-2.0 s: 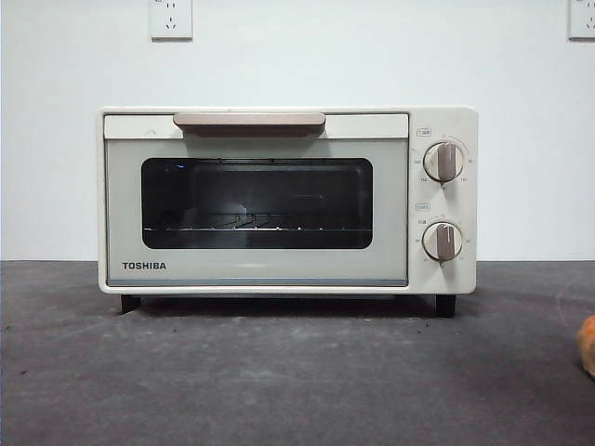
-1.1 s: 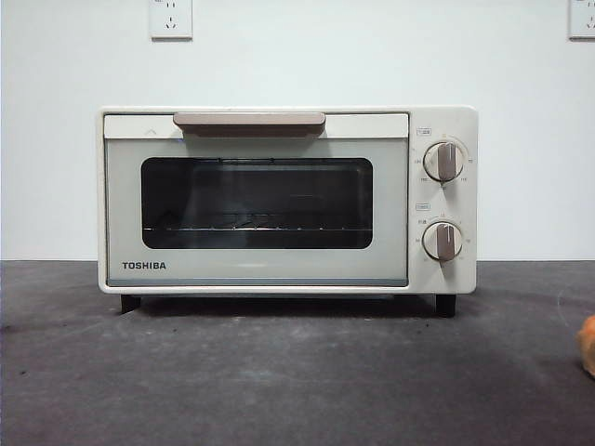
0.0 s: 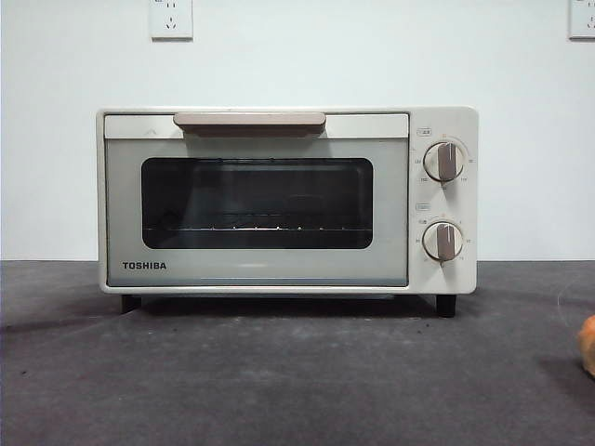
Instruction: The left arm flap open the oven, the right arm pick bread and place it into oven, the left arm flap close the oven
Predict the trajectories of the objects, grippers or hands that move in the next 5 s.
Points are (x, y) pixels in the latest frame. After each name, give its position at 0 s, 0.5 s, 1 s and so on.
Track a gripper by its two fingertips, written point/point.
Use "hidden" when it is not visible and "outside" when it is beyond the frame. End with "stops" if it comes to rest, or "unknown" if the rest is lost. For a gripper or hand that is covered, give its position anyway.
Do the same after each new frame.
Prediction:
golden bread loaf: (589, 347) (589, 347) (589, 347) (589, 347) (589, 347) (589, 347) (589, 347) (588, 306) (586, 149) hidden hidden
left gripper: outside outside outside outside outside outside outside outside outside (189, 52)/(195, 46) (219, 79)/(226, 73)

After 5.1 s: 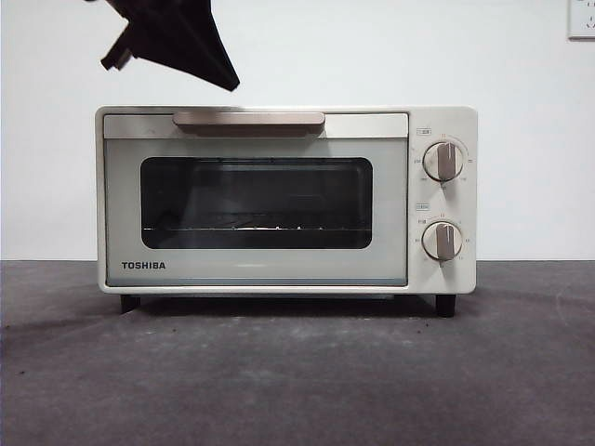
golden bread loaf: hidden hidden hidden hidden hidden hidden hidden hidden (404, 86) (328, 170) (319, 192)
oven door with glass window: (257, 200) (257, 200) (256, 199) (253, 208) (248, 222) (239, 274) (242, 309) stops
left gripper: (232, 90)/(238, 84) (238, 112)/(245, 106) (235, 119)/(243, 113) (229, 150)/(238, 144) (222, 197)/(232, 189) (199, 290)/(209, 281) (136, 229)/(149, 220) (40, 111)/(54, 102) outside outside outside
right gripper: outside outside outside outside outside outside outside outside (386, 56)/(437, 86) (319, 144)/(356, 170) (311, 173)/(345, 195)

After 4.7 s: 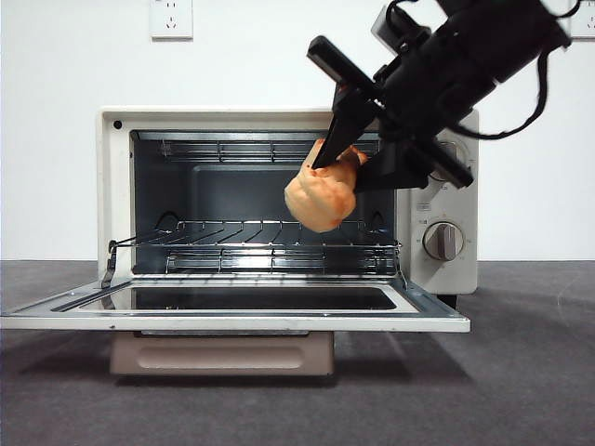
golden bread loaf: (324, 187) (317, 195) (314, 207) (313, 214) (313, 214) (313, 214) (313, 214) (313, 214) (313, 214) (315, 201) (314, 203)
oven door with glass window: (242, 310) (242, 310) (242, 310) (242, 310) (242, 310) (242, 310) (242, 310) (242, 310) (242, 310) (247, 242) (255, 202)
left gripper: outside outside outside outside outside (42, 123)/(55, 115) (20, 238)/(32, 227) outside (6, 371)/(16, 361) (54, 283)/(60, 277) (106, 171)/(108, 167)
right gripper: (313, 168)/(350, 190) (309, 177)/(342, 199) (297, 175)/(342, 209) (287, 155)/(340, 197) (340, 72)/(394, 114) (418, 0)/(470, 36) outside outside outside outside outside

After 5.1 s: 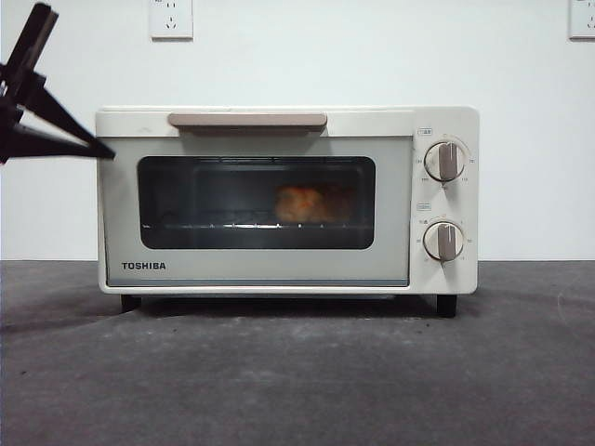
left gripper: (113, 157)/(114, 153) (119, 113)/(122, 111) outside outside outside outside outside outside outside outside outside

